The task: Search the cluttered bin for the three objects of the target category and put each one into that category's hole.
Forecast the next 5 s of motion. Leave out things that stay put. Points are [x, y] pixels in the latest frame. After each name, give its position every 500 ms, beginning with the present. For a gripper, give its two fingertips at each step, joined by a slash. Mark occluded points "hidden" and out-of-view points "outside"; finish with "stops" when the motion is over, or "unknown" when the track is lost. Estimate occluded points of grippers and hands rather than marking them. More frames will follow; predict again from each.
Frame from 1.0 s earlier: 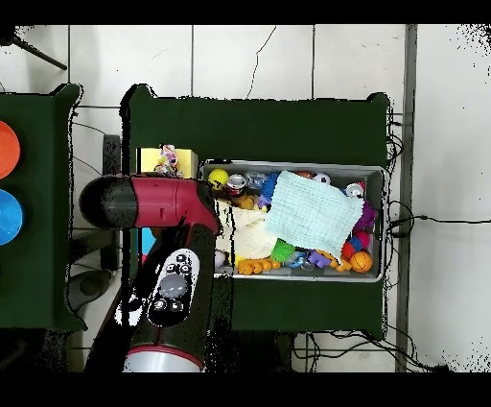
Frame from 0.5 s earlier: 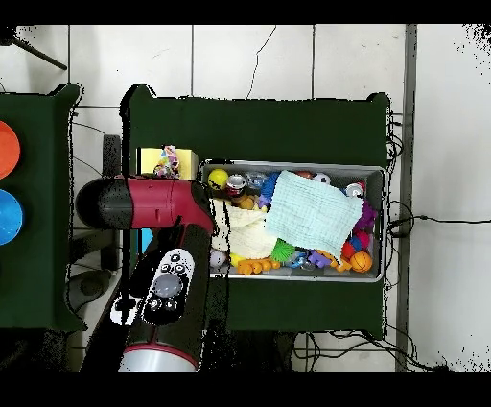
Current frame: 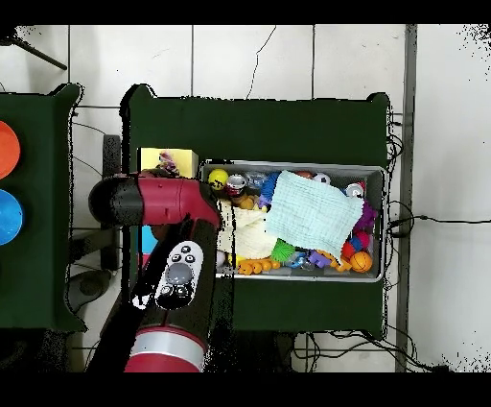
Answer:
gripper: [178, 174]/[178, 174] [180, 172]/[180, 172] [176, 176]/[176, 176] [167, 179]/[167, 179] [177, 180]/[177, 180] [202, 181]/[202, 181] [233, 190]/[233, 190] [236, 187]/[252, 192] [236, 181]/[252, 185] [239, 176]/[254, 179] [248, 178]/[263, 182]

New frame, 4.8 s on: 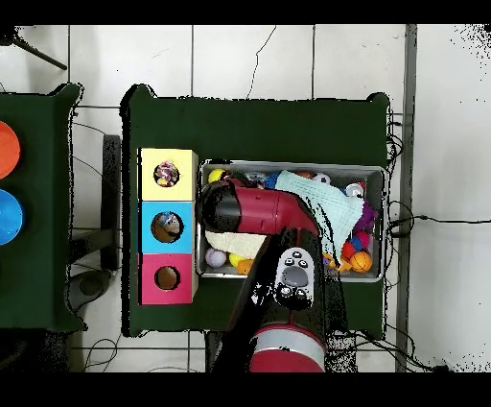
small soda can: [236, 185] [236, 185] [236, 185] [238, 184] [239, 182] [239, 182] hidden hidden [240, 191] [246, 193] [252, 195]
gripper: [243, 176]/[258, 180] [255, 181]/[269, 185] [254, 179]/[268, 182] [255, 169]/[269, 172] [254, 167]/[268, 170] [252, 170]/[266, 173] [241, 179]/[255, 182] [232, 180]/[246, 183] [235, 188]/[249, 191] [240, 187]/[253, 191] [245, 178]/[258, 182]

